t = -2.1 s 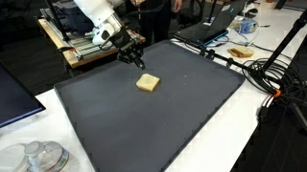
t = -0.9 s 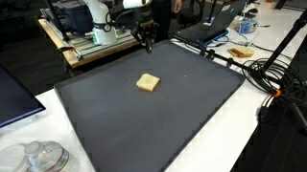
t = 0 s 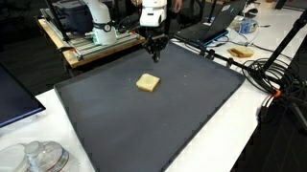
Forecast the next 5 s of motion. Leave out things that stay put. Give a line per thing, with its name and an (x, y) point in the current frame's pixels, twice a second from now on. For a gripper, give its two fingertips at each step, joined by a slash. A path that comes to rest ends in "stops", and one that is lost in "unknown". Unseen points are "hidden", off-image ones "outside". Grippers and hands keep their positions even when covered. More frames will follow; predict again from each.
gripper: (154, 59)/(158, 58) (153, 71)/(156, 70) (150, 77)/(154, 76) (149, 79)/(153, 78) (150, 80)/(154, 80) stops

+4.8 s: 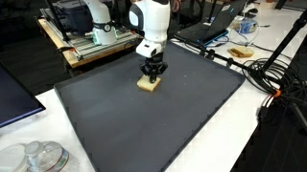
gripper: (151, 81)/(154, 80) (151, 81)/(154, 80) (151, 81)/(154, 80) (151, 81)/(155, 80) (151, 81)/(154, 80) (149, 81)/(153, 80) (146, 80)/(150, 80) (145, 77)/(149, 77) (143, 75)/(147, 74) (144, 72)/(148, 72) (149, 70)/(153, 70)

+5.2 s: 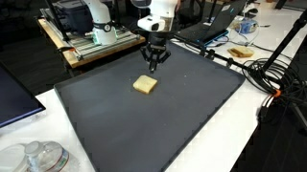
gripper: (150, 69)/(154, 69) (151, 70)/(155, 71) (153, 70)/(157, 72) (157, 66)/(160, 69) (160, 69)/(164, 71) (163, 75)/(166, 77) (162, 79)/(165, 80) (161, 82)/(164, 82) (160, 87)/(163, 86) (158, 90)/(161, 87) (156, 91)/(157, 87)

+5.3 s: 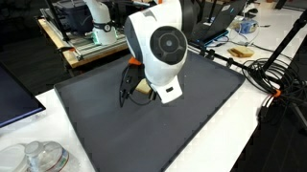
gripper: (153, 91)/(154, 87) (151, 93)/(152, 89) (145, 97)/(146, 93) (141, 91)/(143, 87) (139, 83)/(142, 80) (139, 80)/(142, 77) (135, 81)/(139, 79) (133, 75)/(137, 73) (138, 65)/(142, 64) (141, 63)/(145, 62) (141, 62)/(145, 61)

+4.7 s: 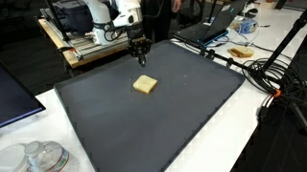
gripper: (141, 63)/(145, 62) (144, 58)/(148, 57) (156, 45)/(160, 45) (158, 50)/(162, 50) (153, 63)/(157, 62) (146, 70)/(150, 69) (142, 77)/(146, 76) (139, 79)/(143, 79) (139, 80)/(143, 80) (141, 81)/(145, 81) (141, 81)/(145, 81)

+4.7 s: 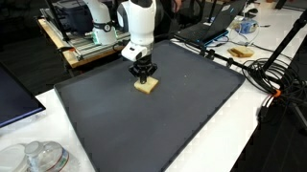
gripper: (141, 81)/(145, 81) (141, 81)/(145, 81) (142, 81)/(146, 81) (143, 81)/(147, 81) (145, 80)/(149, 80) (145, 80)/(149, 80) (145, 80)/(149, 80) (142, 79)/(146, 79) (141, 75)/(145, 75) (141, 73)/(145, 73) (143, 70)/(147, 70)

